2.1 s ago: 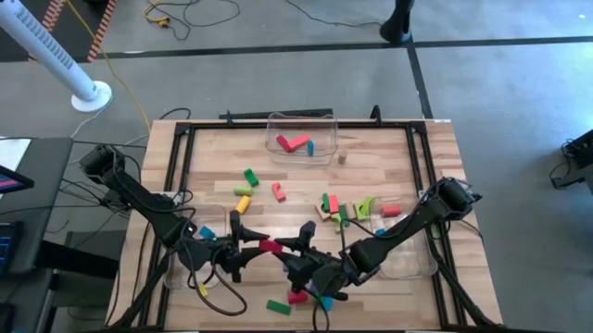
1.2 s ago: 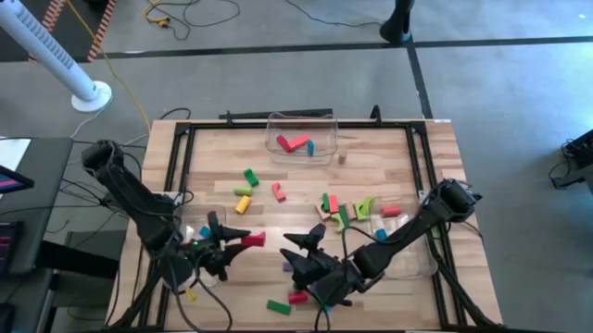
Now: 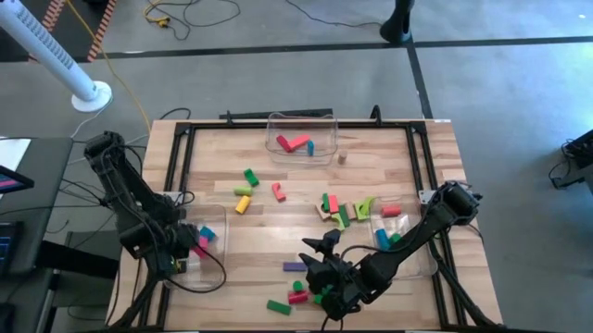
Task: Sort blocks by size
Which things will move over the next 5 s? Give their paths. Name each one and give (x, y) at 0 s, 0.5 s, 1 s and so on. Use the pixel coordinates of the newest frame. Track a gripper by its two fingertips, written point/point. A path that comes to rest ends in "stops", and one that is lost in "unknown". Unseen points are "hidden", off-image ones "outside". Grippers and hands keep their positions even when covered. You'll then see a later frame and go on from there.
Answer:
robot's left gripper: (194, 237)/(193, 246) (193, 238)/(193, 249) (195, 240)/(195, 253) (200, 244)/(199, 257) (221, 229)/(221, 244) (227, 210)/(231, 224) (235, 203)/(240, 216) (240, 207)/(244, 220) (245, 207)/(248, 220) (247, 208)/(249, 221) (251, 202)/(252, 215)
robot's right gripper: (300, 253)/(303, 238) (300, 253)/(303, 238) (300, 253)/(303, 238) (300, 253)/(303, 238) (300, 253)/(303, 238) (303, 250)/(305, 235) (314, 225)/(319, 212) (328, 202)/(334, 191) (321, 197)/(325, 185) (292, 226)/(291, 211) (291, 215)/(289, 199)

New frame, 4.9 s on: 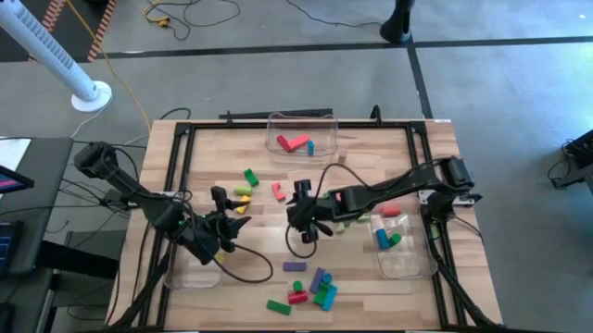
long purple block: (295, 266) (295, 266) (295, 266) (295, 266) (295, 266) (295, 266) (295, 266) (294, 263) (293, 255) (292, 248) (286, 230)
robot's left gripper: (249, 203)/(251, 216) (258, 203)/(258, 216) (259, 206)/(259, 220) (264, 225)/(262, 239) (276, 249)/(274, 262) (283, 258)/(282, 271) (285, 255)/(285, 268) (289, 256)/(289, 268) (289, 258)/(289, 265) (288, 248)/(288, 254) (278, 223)/(277, 231)
robot's right gripper: (289, 219)/(287, 203) (315, 200)/(314, 182) (336, 219)/(335, 202) (332, 243)/(331, 225) (333, 247)/(331, 229) (334, 250)/(332, 231) (334, 250)/(332, 231) (334, 251)/(332, 233) (334, 251)/(332, 233) (334, 251)/(332, 233) (325, 254)/(322, 235)

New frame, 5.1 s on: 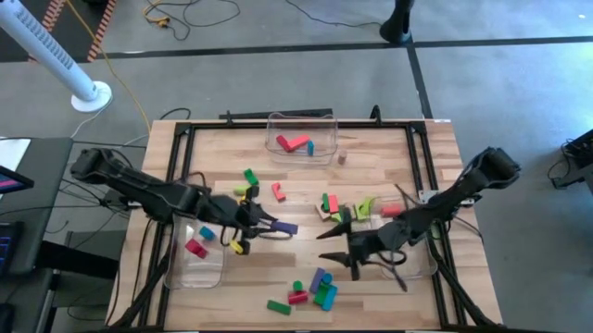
long purple block: (284, 227) (281, 237) (280, 239) (279, 241) (279, 241) (281, 240) (284, 209) (290, 163) (299, 144) (305, 141) hidden
robot's left gripper: (277, 223)/(276, 230) (275, 231)/(272, 238) (273, 235)/(271, 242) (273, 235)/(271, 242) (273, 235)/(271, 242) (275, 229)/(271, 243) (263, 205)/(261, 221) (254, 206)/(253, 221) (255, 212)/(254, 227) stops
robot's right gripper: (319, 256)/(316, 237) (292, 255)/(290, 241) (285, 248)/(283, 236) (284, 243)/(284, 237) (285, 243)/(284, 237) (286, 242)/(286, 236) (289, 227)/(289, 221) (289, 166)/(291, 160) (302, 132)/(304, 127) (307, 140)/(310, 136) (308, 140)/(312, 136)

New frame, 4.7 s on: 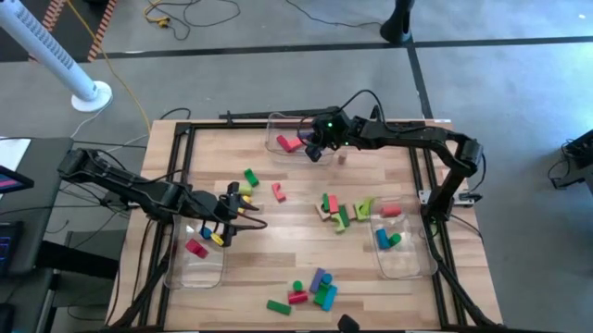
robot's left gripper: (259, 211)/(257, 226) (259, 211)/(257, 226) (258, 211)/(257, 226) (257, 213)/(255, 228) (258, 212)/(257, 227) (261, 205)/(260, 221) (269, 209)/(268, 224) (283, 214)/(281, 229) (283, 225)/(279, 240) (282, 216)/(279, 230) (263, 202)/(263, 216)
robot's right gripper: (307, 139)/(311, 135) (307, 141)/(312, 135) (301, 144)/(307, 135) (292, 164)/(296, 154) (294, 207)/(295, 195) (308, 260)/(306, 247) (315, 266)/(315, 253) stops

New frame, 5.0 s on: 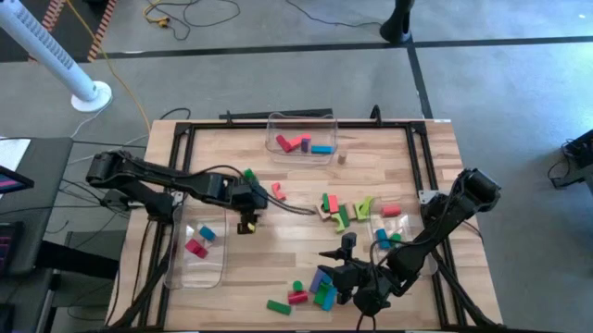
light green cylinder: hidden hidden (243, 191) hidden hidden hidden (250, 194) stops
robot's left gripper: (260, 201)/(260, 215) (243, 179)/(243, 192) (237, 179)/(237, 192) (236, 189)/(235, 196) (235, 191)/(234, 194) (234, 183)/(232, 194) (249, 182)/(246, 193) (251, 186)/(248, 196) (252, 189)/(250, 200) (251, 193)/(248, 206) (254, 183)/(251, 198)

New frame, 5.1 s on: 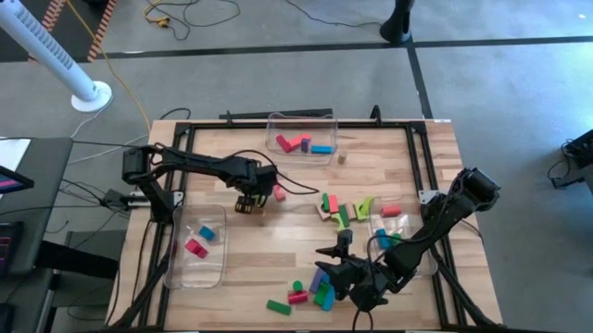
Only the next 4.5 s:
light green cylinder: (254, 198) (255, 198) hidden hidden hidden hidden (271, 210) (274, 238) (278, 247) (282, 256)
robot's left gripper: (254, 183)/(250, 197) (251, 185)/(247, 200) (257, 192)/(253, 206) (258, 193)/(254, 208) (254, 201)/(251, 210) (257, 200)/(255, 206) (277, 210)/(274, 217) (279, 237)/(274, 245) (282, 252)/(276, 260) (287, 256)/(281, 264)
robot's right gripper: (316, 263)/(316, 250) (316, 263)/(316, 250) (316, 263)/(316, 250) (316, 263)/(316, 250) (315, 262)/(315, 249) (314, 262)/(314, 249) (314, 269)/(314, 256) (300, 275)/(299, 256) (292, 275)/(290, 255) (291, 281)/(287, 261)

